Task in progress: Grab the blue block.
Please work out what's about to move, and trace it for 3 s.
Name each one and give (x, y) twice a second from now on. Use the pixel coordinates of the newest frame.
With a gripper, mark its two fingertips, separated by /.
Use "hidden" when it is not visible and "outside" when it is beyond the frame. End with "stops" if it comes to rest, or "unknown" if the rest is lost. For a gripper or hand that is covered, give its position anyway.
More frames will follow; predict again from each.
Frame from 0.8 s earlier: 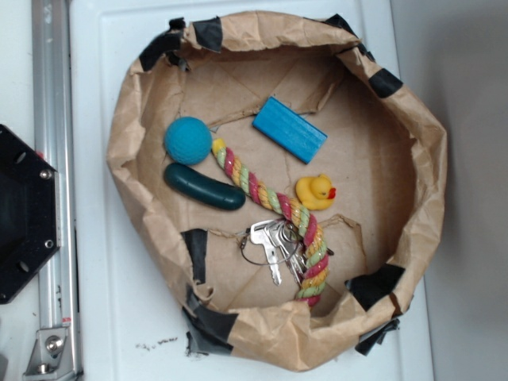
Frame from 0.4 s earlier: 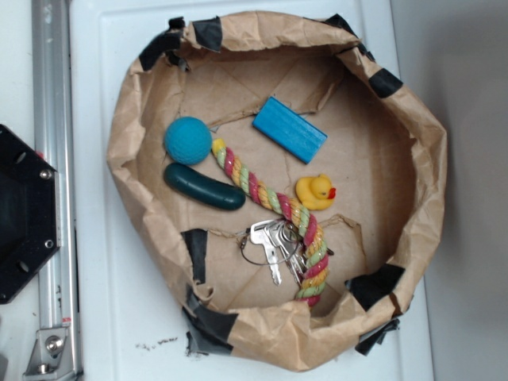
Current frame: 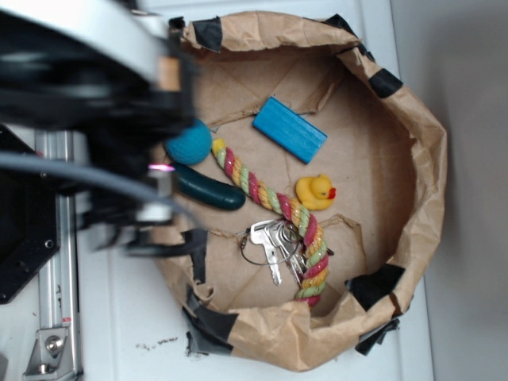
blue rectangular block: (290, 130) (289, 130) (289, 131) (288, 131) (294, 133) (301, 136) (308, 138)
black robot gripper: (152, 198)/(165, 123) (191, 187)/(207, 119) (230, 176)/(249, 115) (269, 165)/(292, 110) (284, 164)/(305, 112) (293, 165)/(312, 116) (302, 167)/(319, 119)

